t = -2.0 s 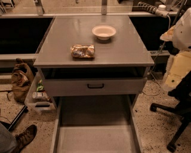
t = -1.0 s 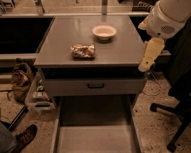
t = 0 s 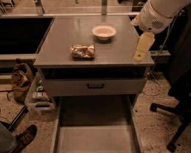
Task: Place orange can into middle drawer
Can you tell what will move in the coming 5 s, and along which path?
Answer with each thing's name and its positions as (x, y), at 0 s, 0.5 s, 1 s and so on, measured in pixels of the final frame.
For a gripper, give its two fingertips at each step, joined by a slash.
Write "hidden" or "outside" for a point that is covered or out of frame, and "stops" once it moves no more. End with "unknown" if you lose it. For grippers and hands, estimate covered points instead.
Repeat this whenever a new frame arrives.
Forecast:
robot gripper: (135, 63)/(131, 23) (130, 54)/(129, 15) (125, 48)/(127, 9) (120, 46)/(122, 8) (111, 49)/(112, 13) (100, 49)/(101, 16) (93, 51)/(94, 19) (92, 53)/(92, 22) (90, 58)/(88, 27) (86, 61)/(85, 31) (84, 62)/(84, 33)

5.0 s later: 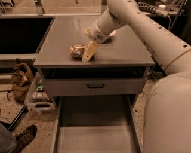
orange can: (83, 51) (83, 51) (83, 51) (85, 51) (91, 54) (93, 66) (95, 77) (93, 90) (87, 109) (83, 116) (85, 125)
robot gripper: (84, 62)/(84, 33) (83, 62)/(83, 36) (82, 59)/(82, 41) (84, 58)/(83, 44) (91, 61)/(89, 46) (93, 74)/(91, 57) (95, 86)/(93, 68) (92, 98)/(90, 81) (85, 117)/(84, 100) (82, 124)/(81, 107) (84, 133)/(84, 117)

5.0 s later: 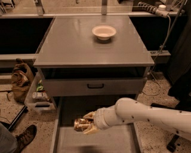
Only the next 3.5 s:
orange can: (85, 125) (89, 131) (90, 131) (91, 132) (91, 133) stops
robot gripper: (84, 133)/(84, 117) (87, 139)/(88, 123) (88, 137)/(90, 124) (88, 139)/(91, 125) (88, 140)/(92, 127) (88, 140)/(92, 127) (88, 140)/(92, 127) (89, 148)/(96, 121)

